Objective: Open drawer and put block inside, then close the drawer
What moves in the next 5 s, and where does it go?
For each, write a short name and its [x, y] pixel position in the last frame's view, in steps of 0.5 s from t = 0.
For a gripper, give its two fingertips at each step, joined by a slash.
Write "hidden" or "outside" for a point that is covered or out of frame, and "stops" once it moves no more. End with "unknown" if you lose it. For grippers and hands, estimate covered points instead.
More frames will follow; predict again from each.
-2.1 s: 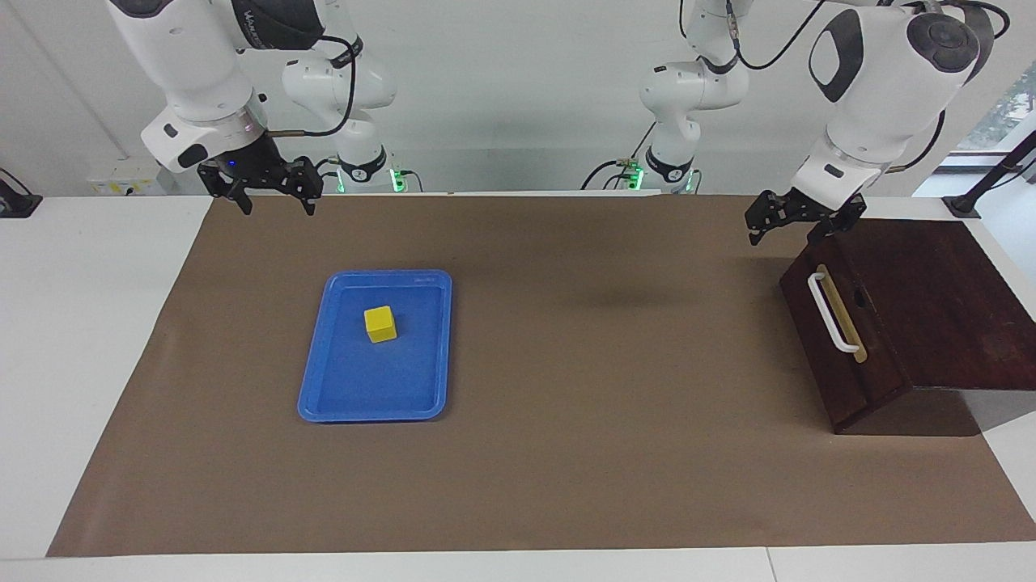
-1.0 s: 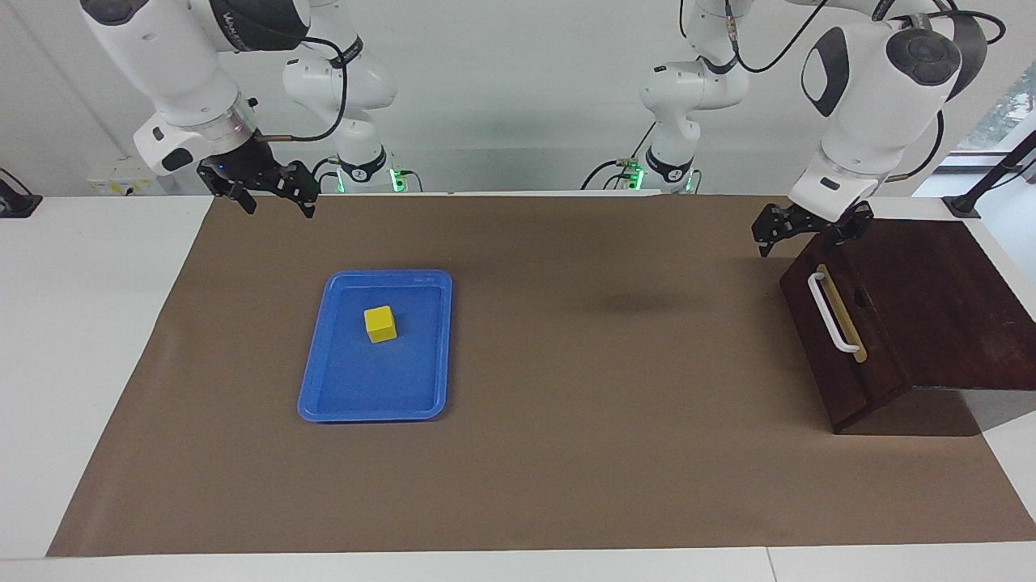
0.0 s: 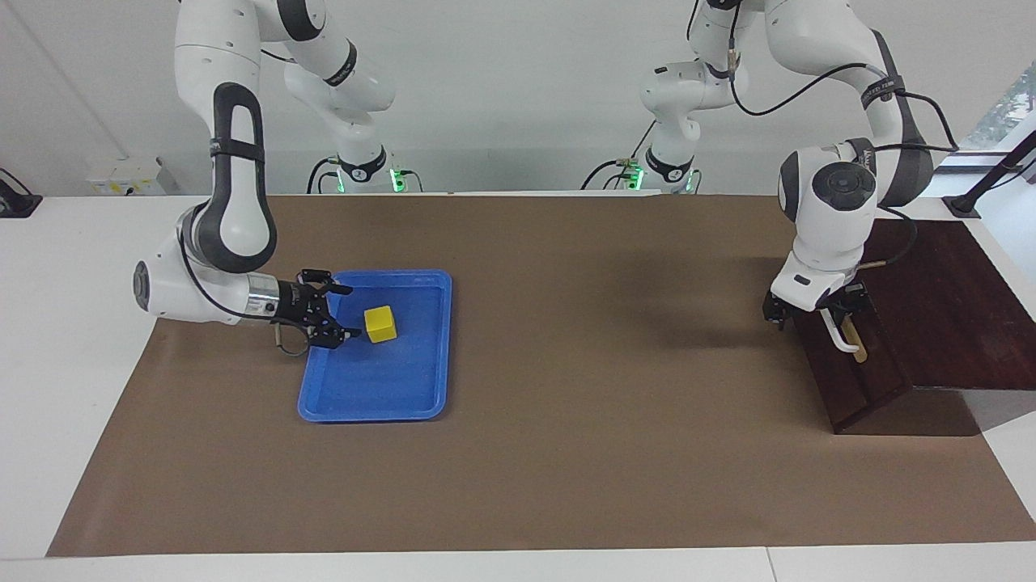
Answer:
yellow block: [380, 323] [380, 323] [380, 323] [380, 323] [380, 323] [380, 323] [390, 320] [425, 311] [545, 285] [584, 282] [593, 283]
wooden drawer with white handle: [890, 317] [890, 317] [888, 317] [876, 317] [825, 317] stops
robot's left gripper: [783, 326]/[836, 320] [786, 327]/[839, 322] [780, 329]/[833, 324] [744, 330]/[796, 329] [715, 327]/[766, 330] [714, 315]/[767, 319] [707, 290]/[759, 284] [681, 291]/[711, 259] [669, 295]/[667, 252] [628, 287]/[621, 244] [608, 298]/[602, 256]
robot's right gripper: [351, 294]/[359, 333] [351, 304]/[358, 342] [358, 308]/[367, 345] [363, 305]/[373, 341] [364, 304]/[374, 340] [368, 308]/[376, 336] [372, 314]/[379, 334] [423, 296]/[430, 321] [539, 268]/[545, 295] [582, 266]/[588, 291] [581, 267]/[587, 293]

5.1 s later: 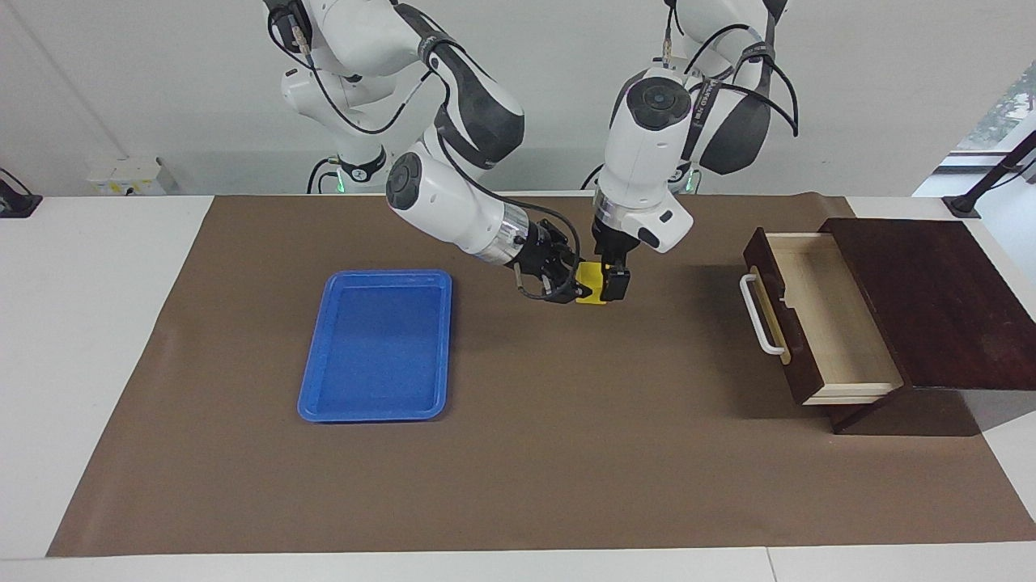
yellow block: [592, 283] [592, 283] [593, 281] [604, 282] [666, 285] [804, 290] [827, 303] [810, 302] stops
robot's left gripper: [608, 299]/[601, 256] [603, 296]/[598, 266] [602, 294]/[599, 270] [609, 293]/[605, 269] [707, 301]/[697, 275] [824, 304]/[816, 276] [848, 318]/[838, 293] [821, 314]/[811, 290] [813, 315]/[803, 291] [814, 315]/[799, 280] [778, 289]/[765, 246]
robot's right gripper: [581, 267]/[587, 293] [582, 266]/[587, 292] [581, 266]/[587, 292] [570, 259]/[577, 303] [475, 272]/[477, 319] [374, 264]/[402, 295] [293, 240]/[344, 244] [261, 218]/[318, 214] [240, 223]/[298, 220] stops

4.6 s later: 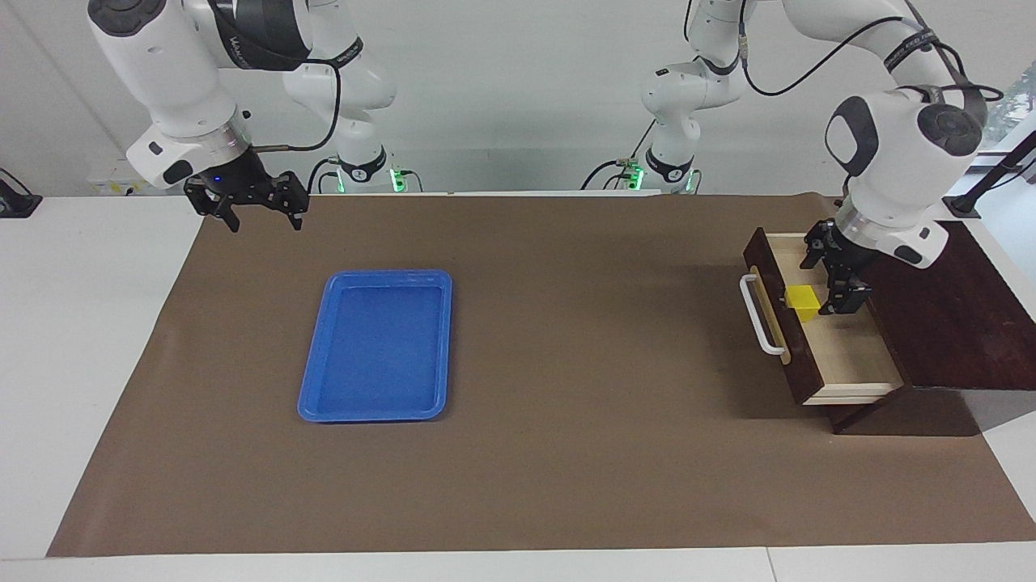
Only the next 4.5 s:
wooden drawer with white handle: [822, 317] [822, 317] [825, 316] [842, 315] [875, 316] [890, 317] stops
robot's left gripper: [826, 309]/[808, 268] [747, 291]/[738, 248] [748, 319]/[742, 278] [784, 323]/[779, 282] [847, 318]/[841, 277] [861, 315]/[856, 275] [806, 289]/[821, 253] [760, 246]/[808, 233] [749, 241]/[801, 235] [738, 239]/[791, 237]

